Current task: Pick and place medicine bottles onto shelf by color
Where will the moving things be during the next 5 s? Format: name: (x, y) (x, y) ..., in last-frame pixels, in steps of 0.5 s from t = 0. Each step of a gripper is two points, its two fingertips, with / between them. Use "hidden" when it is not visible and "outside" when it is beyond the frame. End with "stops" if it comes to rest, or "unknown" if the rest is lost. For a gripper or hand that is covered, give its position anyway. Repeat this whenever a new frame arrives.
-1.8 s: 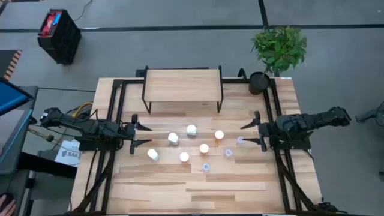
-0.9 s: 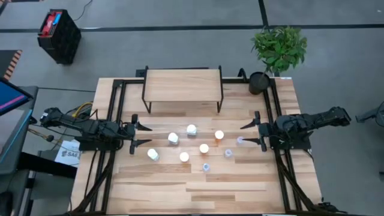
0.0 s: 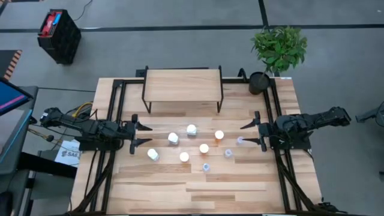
robot's right gripper: (242, 139)/(240, 128) (241, 138)/(240, 128) (241, 130)/(240, 121) (243, 132)/(245, 122) (244, 142)/(247, 132) (241, 145)/(243, 135) (241, 145)/(242, 135) (240, 145)/(242, 136) (242, 141)/(242, 137) (227, 121)/(228, 116) (210, 75)/(211, 70)

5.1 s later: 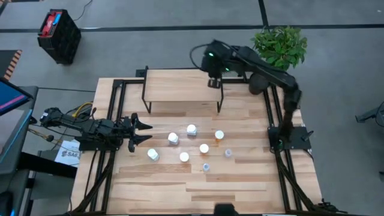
robot's right gripper: (208, 72)/(209, 67) (212, 78)/(213, 73) (211, 92)/(212, 87) (210, 78)/(212, 73) (213, 77)/(214, 73) (213, 79)/(215, 75) (213, 83)/(214, 79) (213, 84)/(214, 78) (211, 81)/(214, 73) (212, 90)/(214, 82) (215, 90)/(216, 88)

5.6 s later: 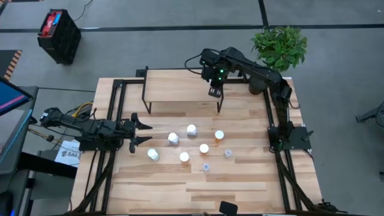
robot's right gripper: (215, 89)/(216, 87) (214, 87)/(215, 85) (211, 82)/(212, 80) (210, 80)/(211, 78) (217, 104)/(218, 102) (234, 136)/(235, 134) (227, 149)/(229, 144) (227, 159)/(235, 151) (224, 153)/(232, 145) (225, 154)/(233, 146) (225, 156)/(232, 148)

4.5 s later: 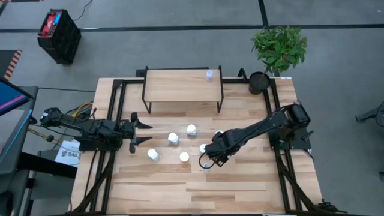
robot's right gripper: (225, 154)/(233, 146) (225, 156)/(232, 148) (227, 155)/(231, 151) (217, 150)/(220, 147) (201, 138)/(205, 136) (198, 137)/(203, 136) (197, 127)/(201, 126) (194, 117)/(198, 115) (194, 116)/(198, 114) (195, 108)/(199, 107) (211, 94)/(215, 93)

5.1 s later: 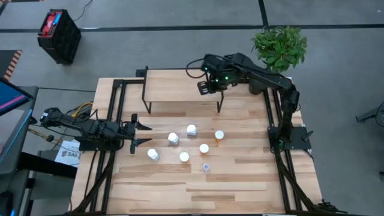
robot's right gripper: (209, 91)/(213, 90) (206, 82)/(210, 82) (205, 85)/(209, 84) (205, 85)/(209, 84) (206, 85)/(209, 83) (211, 87)/(213, 83) (212, 87)/(213, 83) (214, 87)/(214, 83) (214, 88)/(214, 84) (213, 90)/(214, 82) (212, 88)/(213, 80)

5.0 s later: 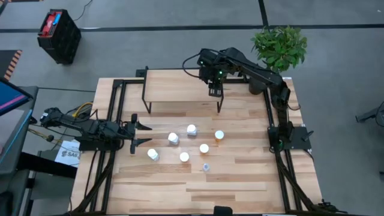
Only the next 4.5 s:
robot's left gripper: (152, 130)/(152, 139) (152, 130)/(152, 139) (152, 130)/(152, 139) (152, 130)/(152, 139) (152, 130)/(152, 139) (152, 128)/(153, 136) (151, 124)/(153, 131) stops
robot's right gripper: (212, 88)/(213, 80) (216, 87)/(219, 79) (217, 101)/(221, 95) (205, 106)/(208, 101) (213, 90)/(215, 85) (218, 87)/(220, 83) (222, 94)/(223, 90) (218, 96)/(219, 91) (215, 97)/(216, 93) (213, 94)/(213, 90)

